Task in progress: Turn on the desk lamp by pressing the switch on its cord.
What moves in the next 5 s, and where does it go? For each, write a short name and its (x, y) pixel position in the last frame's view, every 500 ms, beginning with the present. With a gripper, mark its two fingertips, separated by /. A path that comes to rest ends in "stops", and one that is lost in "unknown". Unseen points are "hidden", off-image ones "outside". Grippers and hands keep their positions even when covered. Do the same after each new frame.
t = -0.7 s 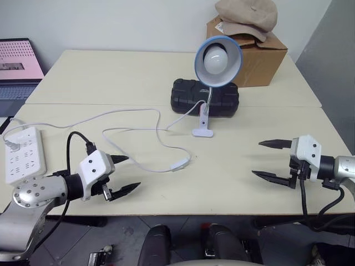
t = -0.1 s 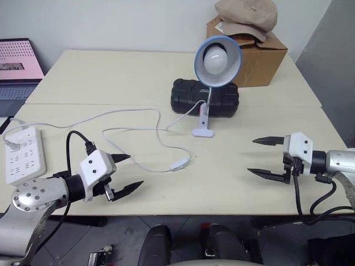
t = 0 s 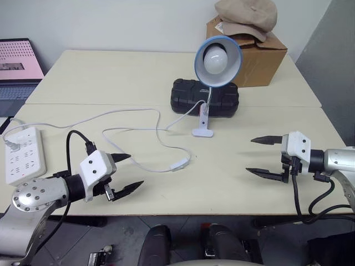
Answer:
left gripper: (131, 156)/(144, 181) (145, 155)/(156, 180) (159, 154)/(168, 178) (170, 157)/(177, 181) (175, 161)/(180, 175) (176, 162)/(179, 170) (174, 161)/(177, 167) (174, 161)/(176, 168) stops
right gripper: (250, 141)/(245, 168) (248, 141)/(242, 169) (246, 141)/(238, 170) (251, 151)/(241, 179) (251, 150)/(241, 178) (235, 142)/(227, 172) (199, 143)/(195, 171) (179, 149)/(179, 176) (178, 156)/(179, 169) stops

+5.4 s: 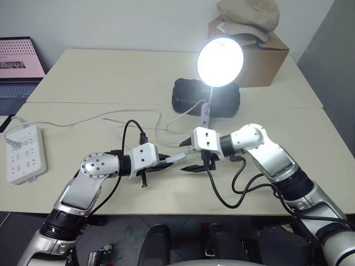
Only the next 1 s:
white inline cord switch: (176, 158) (172, 151) (172, 153)
left gripper: (171, 157)/(174, 163) (169, 151)/(171, 156) (146, 162)/(152, 178)
right gripper: (179, 146)/(180, 169) (207, 136)/(202, 163) (216, 134)/(209, 161)

